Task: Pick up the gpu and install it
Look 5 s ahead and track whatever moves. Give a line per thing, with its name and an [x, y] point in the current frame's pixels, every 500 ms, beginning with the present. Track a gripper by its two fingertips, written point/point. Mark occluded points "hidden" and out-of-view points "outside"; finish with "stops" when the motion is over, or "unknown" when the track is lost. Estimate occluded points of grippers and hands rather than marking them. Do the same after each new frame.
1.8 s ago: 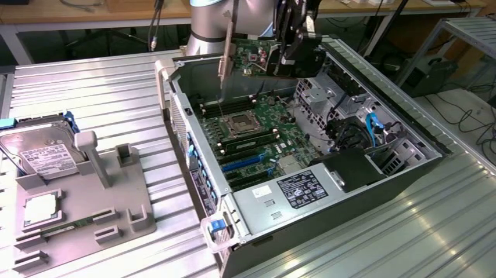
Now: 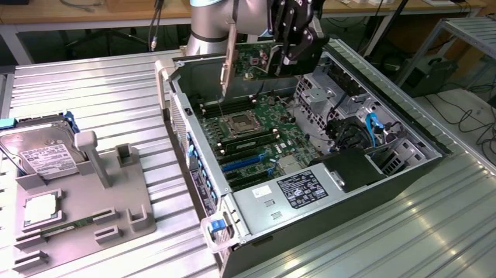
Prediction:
graphics card: [272, 60] [273, 61] [273, 62] [273, 63] [273, 64] [273, 66] [273, 66] [273, 68] [273, 69] [272, 71] [271, 75]
gripper: [277, 67]/[282, 74] [277, 67]/[282, 74] [277, 67]/[282, 74] [276, 68]/[282, 74] [277, 69]/[283, 76] [278, 70]/[283, 77] [278, 71]/[283, 78] [278, 72]/[283, 79] [277, 74]/[283, 80] [277, 76]/[283, 82] [276, 79]/[281, 86]

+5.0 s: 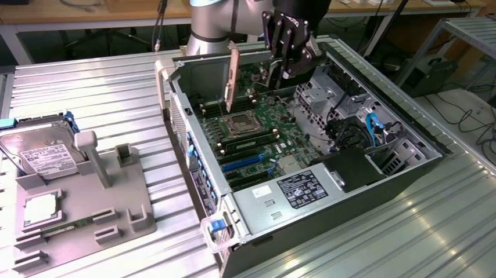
graphics card: [271, 75] [271, 77] [270, 79] [270, 81] [269, 84] [268, 86] [268, 88] [267, 90] [267, 92] stops
gripper: [276, 79]/[281, 86] [275, 81]/[281, 88] [275, 83]/[280, 90] [275, 84]/[280, 91] [274, 86]/[279, 93] [273, 88]/[278, 95] [273, 90]/[278, 97] [272, 92]/[277, 98] [271, 93]/[277, 100] stops

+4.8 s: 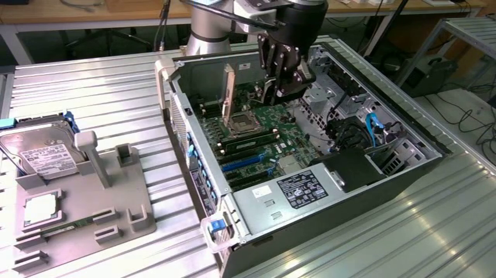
graphics card: [266, 94] [265, 96] [265, 97] [264, 99] [264, 101] [263, 102] [263, 104] [262, 106] [262, 107] stops
gripper: [271, 96]/[276, 103] [270, 97]/[275, 104] [270, 99]/[275, 105] [269, 101]/[274, 108] [268, 103]/[273, 109] [268, 104]/[273, 111] [267, 106]/[272, 112] [267, 107]/[272, 114] [266, 108]/[271, 115] stops

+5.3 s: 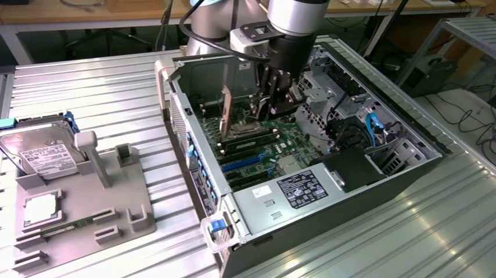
graphics card: [260, 110] [260, 111] [260, 112] [259, 113] [259, 114] [259, 114] [258, 115] [256, 118] [253, 122] [250, 126] [248, 130]
gripper: [265, 112]/[270, 118] [265, 113]/[270, 119] [265, 113]/[269, 120] [265, 114]/[269, 120] [264, 115]/[269, 121] [264, 115]/[269, 121] [264, 116]/[268, 122] [261, 119]/[265, 125] [256, 123]/[260, 129] [257, 127]/[261, 134] [253, 130]/[257, 137]

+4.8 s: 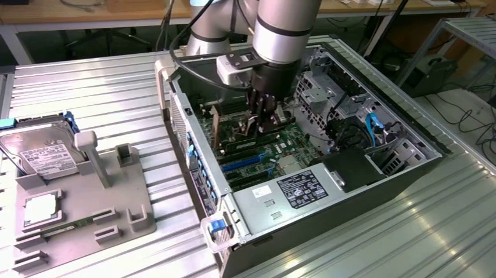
graphics card: [249, 129] [247, 133] [246, 136] [245, 140] [244, 142] [243, 144] [242, 146] [240, 147] [239, 149] stops
gripper: [255, 129]/[259, 136] [253, 133]/[257, 140] [252, 138]/[256, 144] [252, 141]/[256, 148] [251, 143]/[255, 150] [250, 145]/[253, 152] [248, 146]/[252, 153] [247, 148]/[251, 155] [246, 151]/[249, 157] stops

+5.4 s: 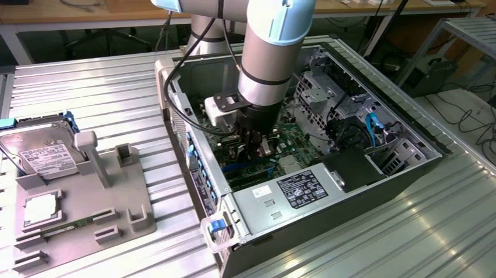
gripper: [244, 154]/[248, 161] [244, 154]/[248, 161] [244, 156]/[248, 163] [243, 158]/[247, 165] [243, 158]/[247, 165] [243, 158]/[247, 165] [244, 154]/[248, 164] [245, 148]/[250, 158] [247, 142]/[253, 151] [248, 141]/[253, 151] [250, 146]/[250, 146]

